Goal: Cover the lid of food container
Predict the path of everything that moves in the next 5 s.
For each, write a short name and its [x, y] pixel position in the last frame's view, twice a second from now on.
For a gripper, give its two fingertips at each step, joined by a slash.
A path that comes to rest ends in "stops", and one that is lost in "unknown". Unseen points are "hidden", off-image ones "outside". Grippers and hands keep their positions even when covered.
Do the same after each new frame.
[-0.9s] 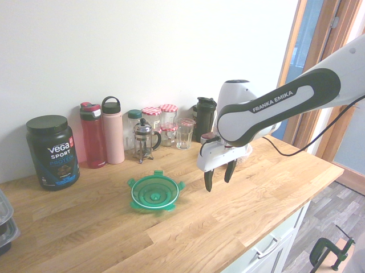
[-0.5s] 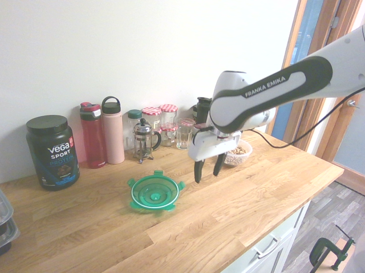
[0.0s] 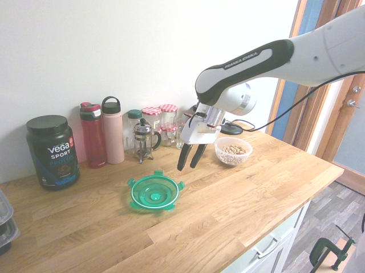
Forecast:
green plastic lid: [155, 192] [155, 192] [155, 192] [154, 193] [153, 195] [152, 195] [150, 196] [154, 192] [182, 166] [207, 141] [221, 113]
robot gripper: [180, 170]/[192, 167] [167, 172]/[177, 173] [158, 177]/[170, 178] [156, 182]/[169, 182] [157, 186]/[171, 186] [158, 190]/[170, 187] [160, 191]/[167, 189] [167, 186]/[170, 184] [192, 158]/[196, 156] [215, 130]/[218, 128] [227, 101]/[230, 99]

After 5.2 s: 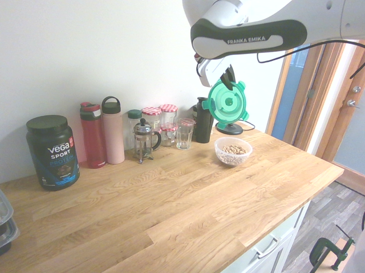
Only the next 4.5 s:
green plastic lid: [227, 102] [248, 99] [251, 108] [249, 120] [246, 125] [244, 129] [237, 132] [233, 138] [229, 146] [228, 148]
clear plastic bowl of nuts: [233, 152] [233, 152] [233, 152] [233, 152] [233, 152] [233, 152] [230, 154] [228, 155] stops
robot gripper: [232, 90]/[234, 87] [248, 85]/[249, 83] [245, 98]/[246, 95] [240, 110]/[242, 108] [237, 115]/[238, 113] [235, 120]/[236, 117] [227, 126]/[228, 123] [223, 137]/[226, 131] [207, 156]/[217, 142] [183, 162]/[199, 151]

